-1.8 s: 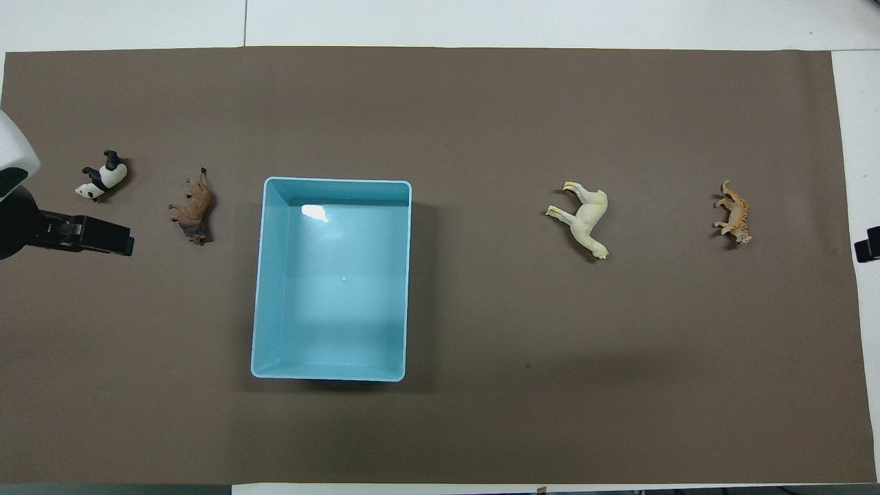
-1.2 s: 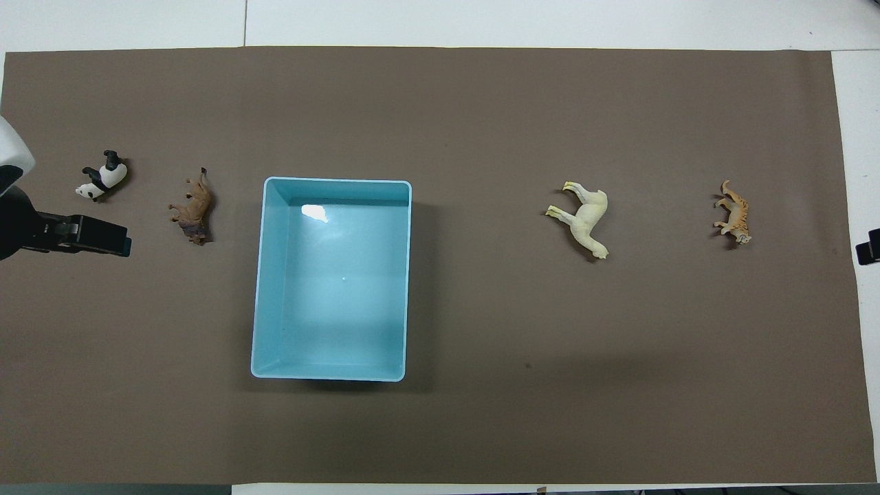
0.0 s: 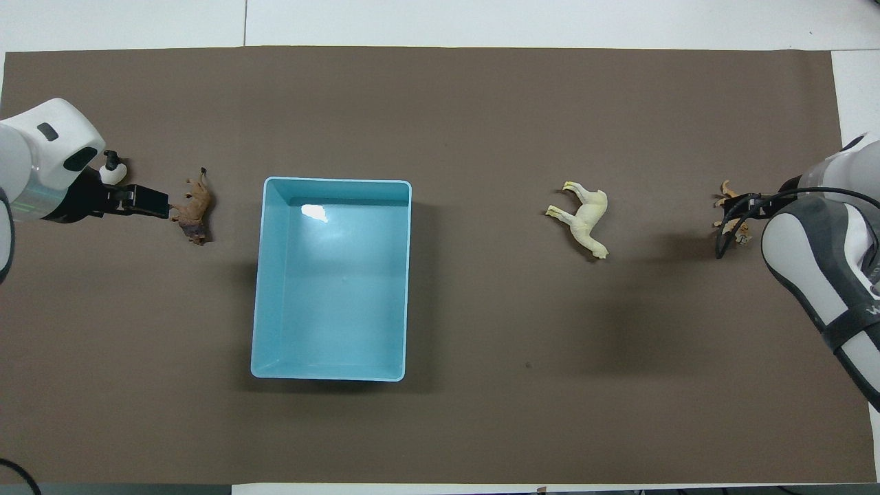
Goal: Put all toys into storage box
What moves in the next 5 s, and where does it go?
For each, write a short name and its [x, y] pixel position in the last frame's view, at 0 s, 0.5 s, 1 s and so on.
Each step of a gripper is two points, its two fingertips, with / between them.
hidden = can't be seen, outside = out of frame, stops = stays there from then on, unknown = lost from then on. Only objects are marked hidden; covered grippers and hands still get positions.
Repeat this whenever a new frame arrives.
brown toy lion: [194, 210] [194, 210] [194, 210] [194, 210] [195, 210] [198, 210] [197, 210] [198, 208] [177, 187] [203, 176] [296, 234]
orange toy tiger: [734, 214] [734, 214] [734, 214] [734, 214] [737, 212] [736, 202] [610, 211] hidden hidden [370, 308] [371, 311]
robot's left gripper: [160, 209]/[99, 208] [185, 204]/[134, 208] [194, 206]/[146, 211] [195, 203]/[147, 205] [198, 205]/[150, 207] [201, 207]/[154, 209] [205, 213]/[158, 215] [210, 216]/[174, 219] [192, 201]/[154, 203] [184, 175]/[138, 182] [323, 232]/[266, 242]
robot's right gripper: [781, 217]/[728, 215] [762, 214]/[713, 212] [759, 212]/[709, 207] [748, 213]/[713, 209] [747, 212]/[719, 208] [762, 199]/[731, 194] [643, 195]/[606, 180] [397, 278]/[363, 258] [356, 304]/[325, 288] [414, 273]/[367, 236] [596, 197]/[547, 164]

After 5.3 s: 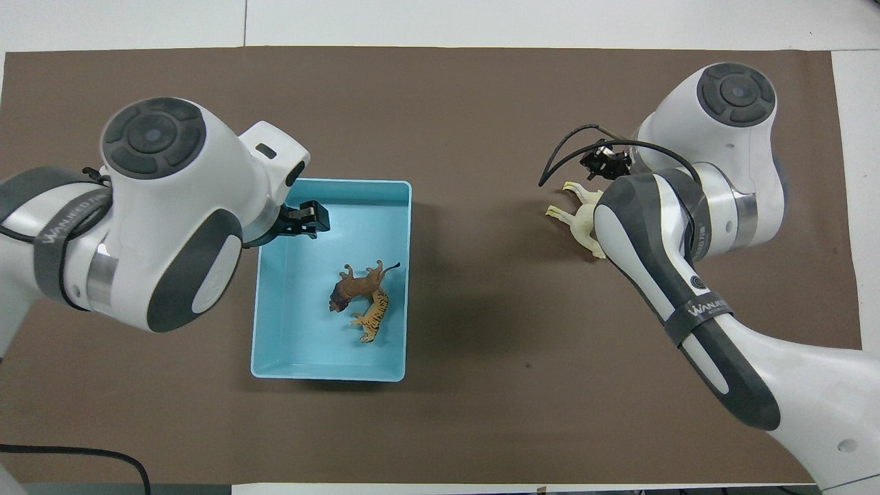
toy panda: hidden hidden [103, 176] [103, 176] [103, 176] [103, 176] [103, 176] [102, 176] [102, 173] [107, 158] [254, 211]
cream toy llama: [584, 219] [584, 219] [584, 219] [582, 215] [572, 198] [399, 227] [333, 247] hidden [355, 246] stops
robot's left gripper: [308, 229]/[246, 239] [133, 195]/[71, 189] [95, 186]/[42, 171] [110, 166]/[59, 151] [100, 172]/[52, 150] [111, 184]/[68, 158] [112, 185]/[69, 159] [115, 186]/[74, 161] [110, 182]/[80, 168] [110, 160]/[73, 154] [261, 199]/[213, 203]
robot's right gripper: [638, 206]/[593, 177] [627, 223]/[581, 201] [621, 227]/[577, 207] [608, 226]/[577, 211] [597, 208]/[574, 198] [411, 232]/[388, 218] [348, 265]/[325, 250] [373, 271]/[329, 233] [551, 179]/[499, 141] [737, 142]/[673, 132] [875, 157]/[801, 160]

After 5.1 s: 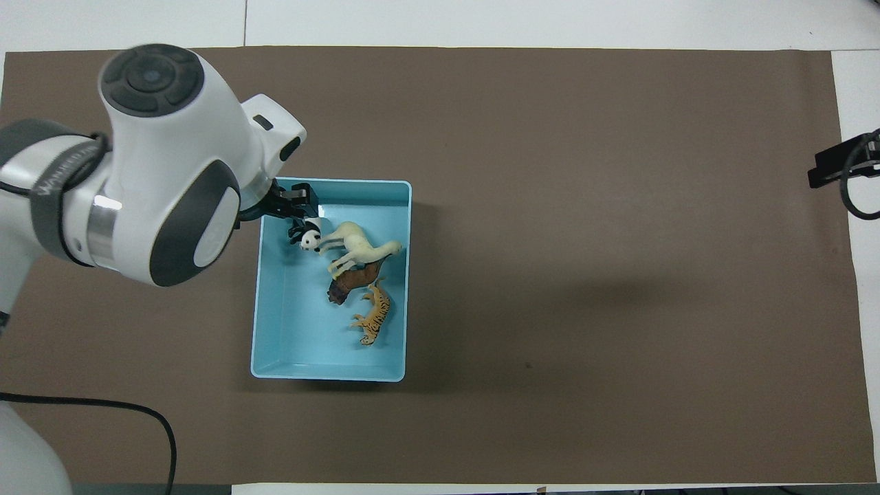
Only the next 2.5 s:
brown toy lion: [353, 281] [366, 292] stops
cream toy llama: [355, 246] [370, 247] stops
robot's left gripper: [297, 217]/[240, 221] [224, 196]/[158, 201] [50, 231]/outside [67, 267]/outside [70, 265]/outside [80, 247]/[3, 248]
robot's right gripper: outside/[818, 181] outside/[861, 249] outside/[865, 257] outside/[875, 233] stops

